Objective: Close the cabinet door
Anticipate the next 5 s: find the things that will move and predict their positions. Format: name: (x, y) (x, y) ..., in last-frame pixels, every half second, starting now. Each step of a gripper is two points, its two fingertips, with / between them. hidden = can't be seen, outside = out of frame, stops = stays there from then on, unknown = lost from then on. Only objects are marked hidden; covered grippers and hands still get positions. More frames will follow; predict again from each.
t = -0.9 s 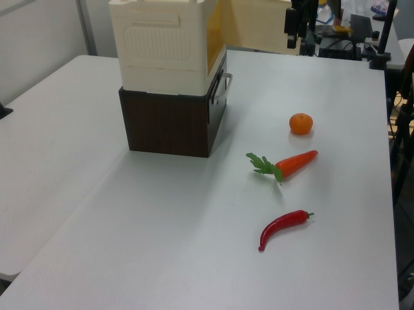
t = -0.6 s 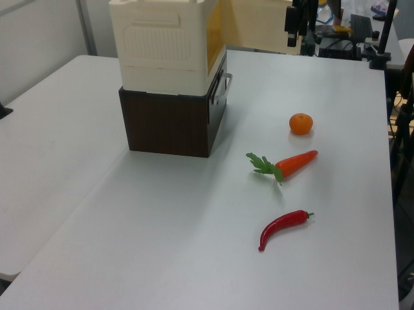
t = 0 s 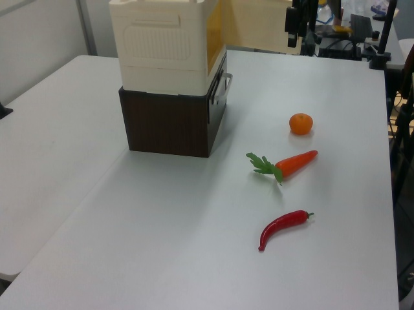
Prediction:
cream cabinet door: (264, 24) (264, 24) (264, 24) (264, 24) (264, 24) (264, 24) (260, 27) (247, 32) (225, 36) (217, 37) (217, 37)
black robot gripper: (292, 47)/(293, 46) (298, 45)/(299, 44) (321, 35)/(322, 34) (331, 22)/(333, 20) (308, 16)/(310, 15) (292, 19)/(293, 18) (278, 27)/(279, 26) (257, 36)/(259, 34) (235, 43)/(237, 41) (225, 43)/(226, 42) (256, 48)/(257, 47)

